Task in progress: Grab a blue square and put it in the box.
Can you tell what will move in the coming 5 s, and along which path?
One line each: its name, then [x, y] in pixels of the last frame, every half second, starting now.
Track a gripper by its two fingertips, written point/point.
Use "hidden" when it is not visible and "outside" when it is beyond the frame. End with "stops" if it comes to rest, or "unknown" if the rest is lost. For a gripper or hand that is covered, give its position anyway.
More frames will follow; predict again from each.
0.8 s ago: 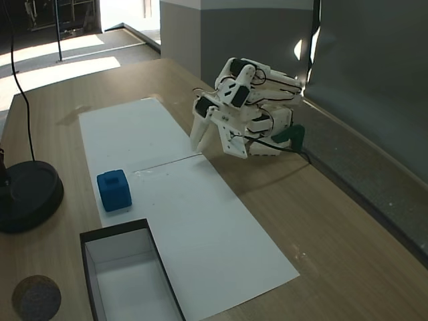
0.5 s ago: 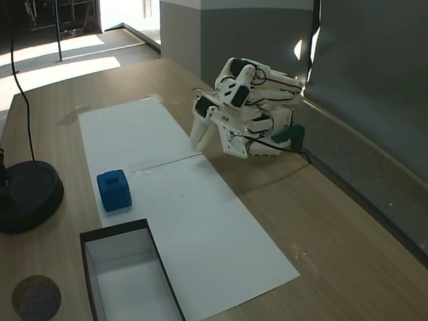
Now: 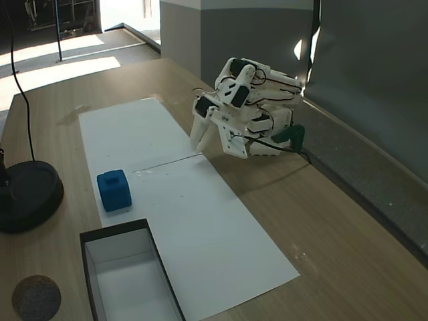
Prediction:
blue cube: [114, 191] [114, 191] [114, 191] [114, 191] [114, 191] [117, 190] [113, 152] [118, 147] [130, 207] [134, 260] [141, 289]
gripper: [195, 152]/[195, 152] [179, 146]/[160, 131] [168, 115]/[148, 98] [146, 142]/[105, 142] [138, 170]/[98, 180] [134, 188]/[97, 200] [125, 186]/[108, 192] [148, 86]/[139, 65] [144, 225]/[129, 228] [148, 231]/[123, 238] [151, 156]/[150, 156]

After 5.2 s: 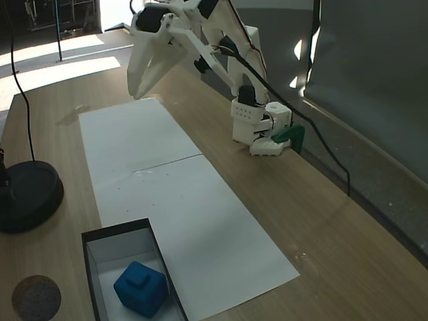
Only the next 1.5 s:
gripper: [133, 97]/[133, 97] [181, 58]/[181, 58] [181, 85]/[181, 85] [173, 115]/[173, 115]

